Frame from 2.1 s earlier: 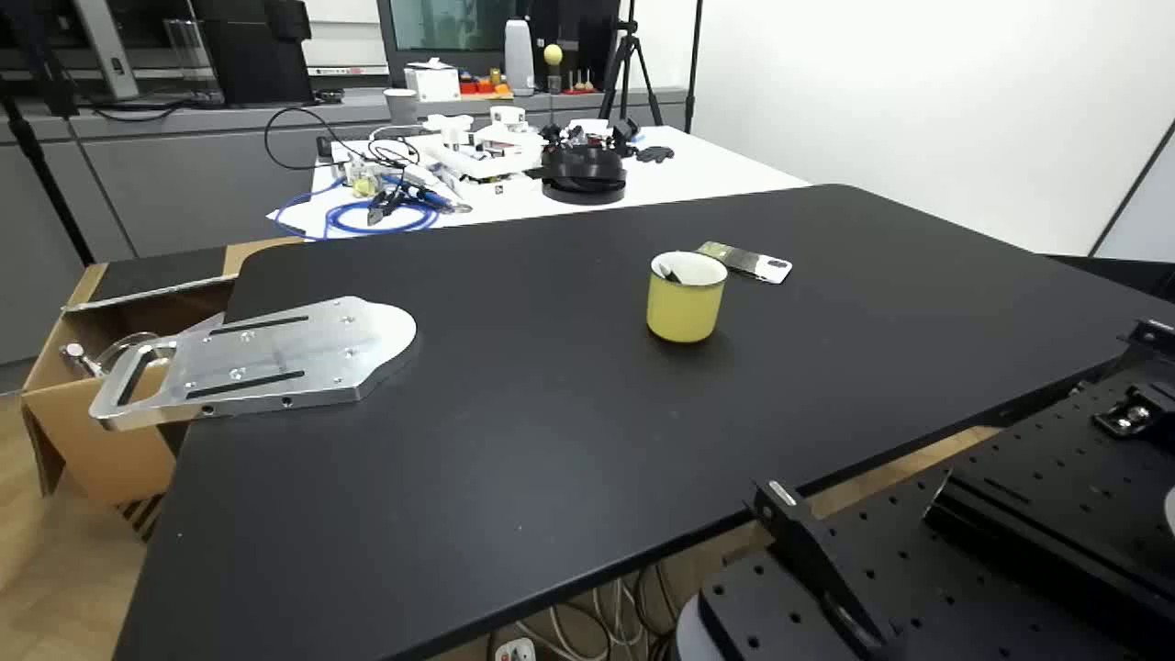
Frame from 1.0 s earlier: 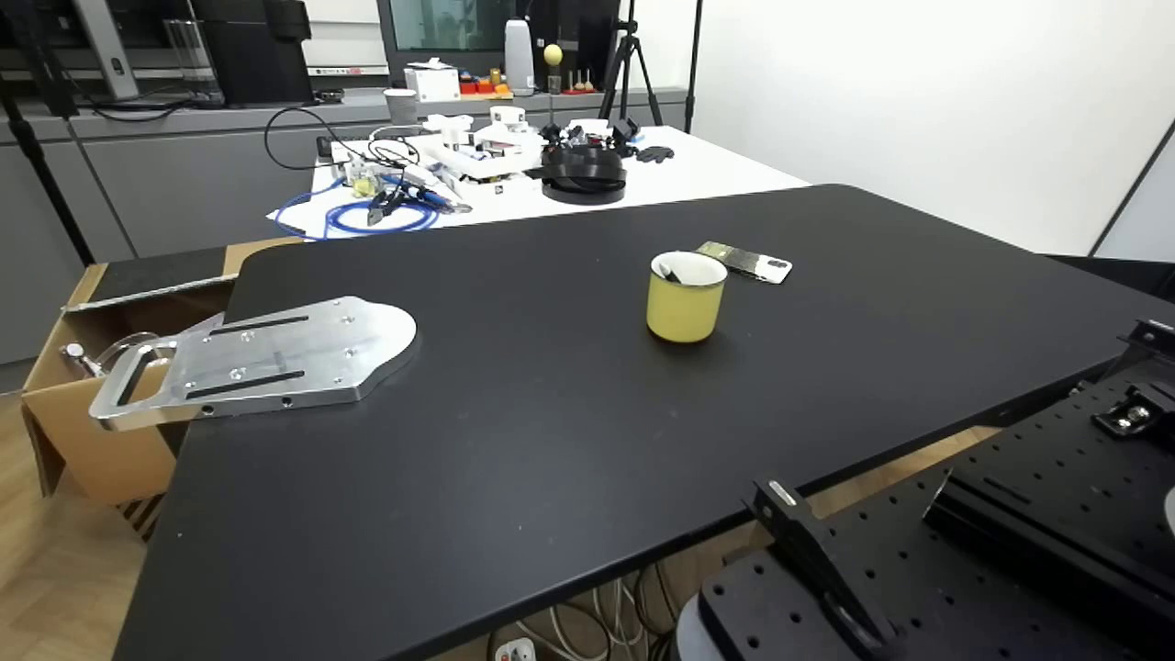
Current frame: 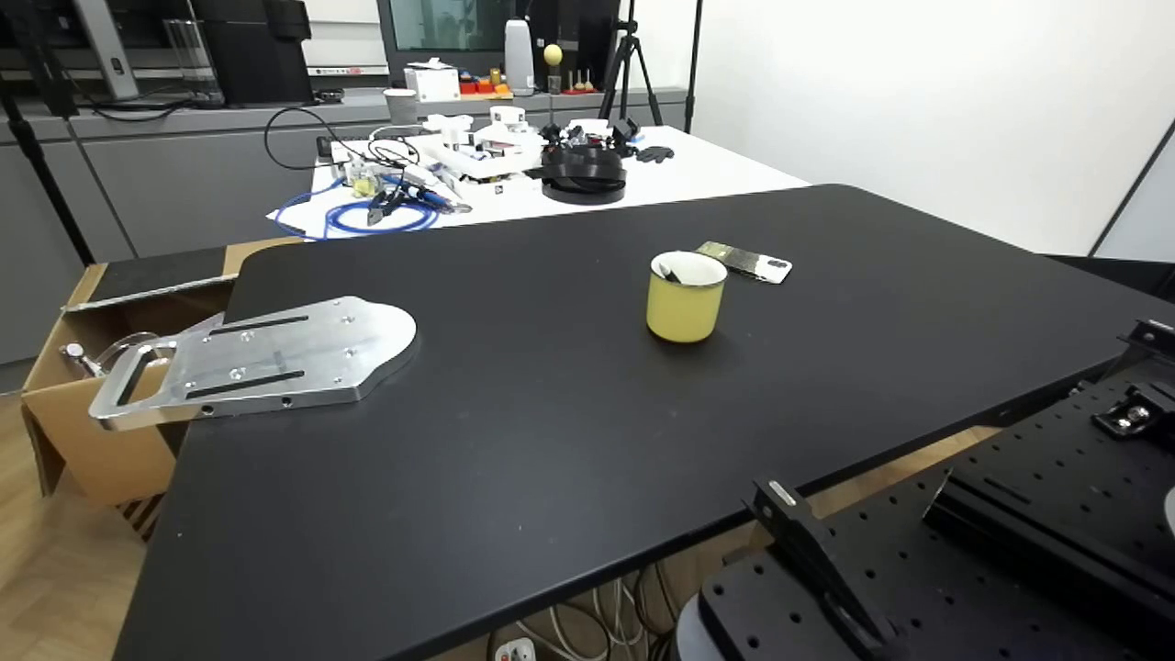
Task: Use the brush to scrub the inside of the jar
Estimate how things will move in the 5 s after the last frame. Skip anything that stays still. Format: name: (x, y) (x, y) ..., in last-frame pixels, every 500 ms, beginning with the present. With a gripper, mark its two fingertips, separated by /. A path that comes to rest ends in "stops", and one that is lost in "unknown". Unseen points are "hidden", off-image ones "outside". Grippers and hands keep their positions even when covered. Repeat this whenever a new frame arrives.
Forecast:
gripper: outside outside (790, 13)/(709, 48) (738, 44)/(659, 86) (707, 74)/(631, 114) (707, 73)/(631, 113) (708, 79)/(633, 119) (706, 117)/(637, 163) (704, 155)/(640, 205) (703, 194)/(641, 243) (707, 223)/(647, 271)

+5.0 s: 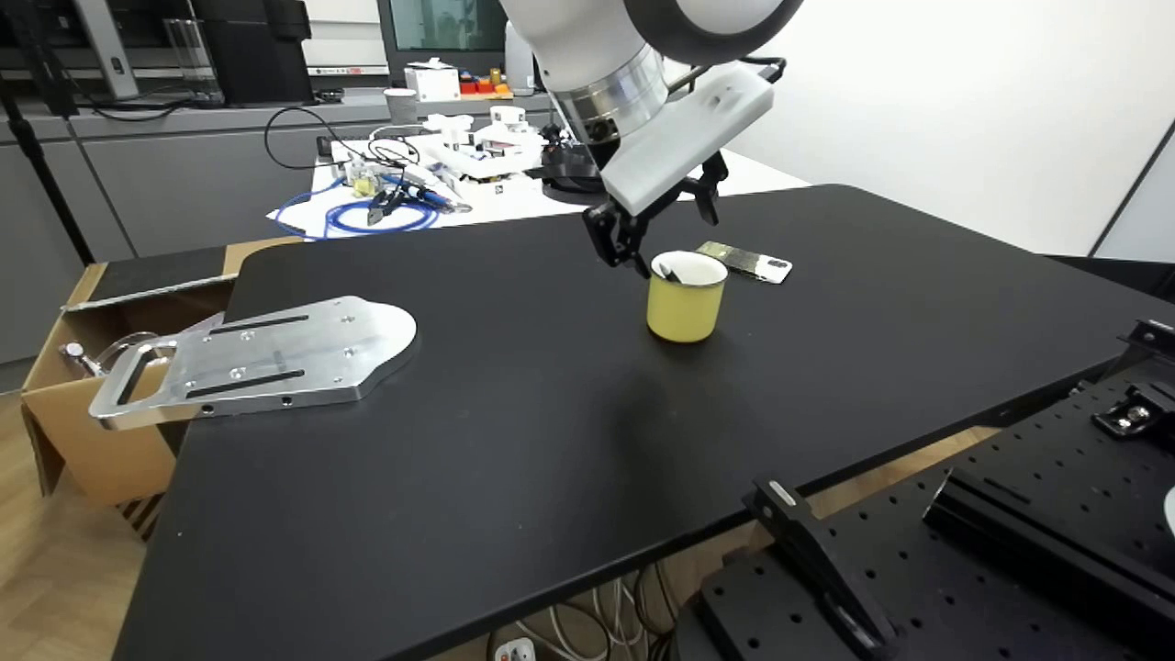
black and white pen: (681, 292) (681, 292) (683, 292) (686, 294) (685, 294) (685, 294) (685, 293) (686, 290) (686, 287) (680, 271) (671, 242)
gripper: (707, 223)/(647, 271) (706, 226)/(647, 275) (702, 234)/(660, 270) (696, 251)/(675, 268) (711, 242)/(662, 284) (712, 247)/(657, 296) (710, 260)/(666, 302) (707, 278)/(689, 296) (703, 274)/(696, 281) (693, 253)/(685, 260) (683, 229)/(675, 235)

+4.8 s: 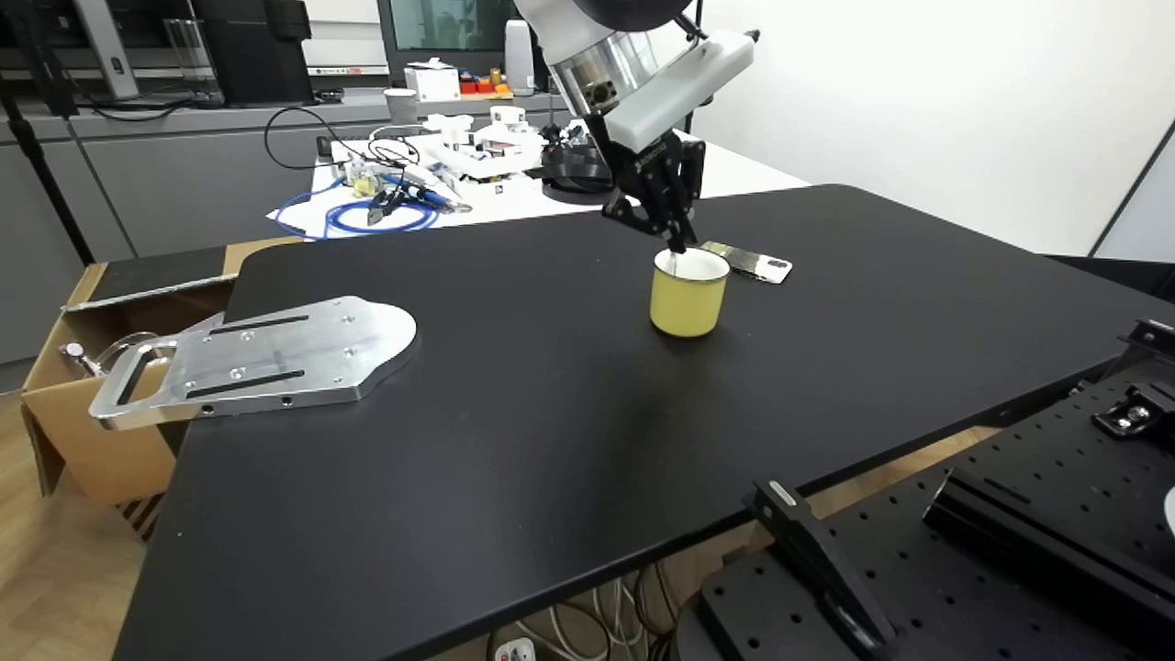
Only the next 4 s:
black and white pen: (676, 261) (663, 214) (639, 167) (587, 207) (573, 249) (590, 292) (601, 312) stops
gripper: (687, 243)/(680, 249) (674, 195)/(666, 201) (651, 142)/(642, 148) (595, 188)/(586, 193) (585, 247)/(576, 251) (606, 297)/(598, 301) (615, 324)/(607, 328) (618, 298)/(583, 316) (614, 244)/(550, 268)

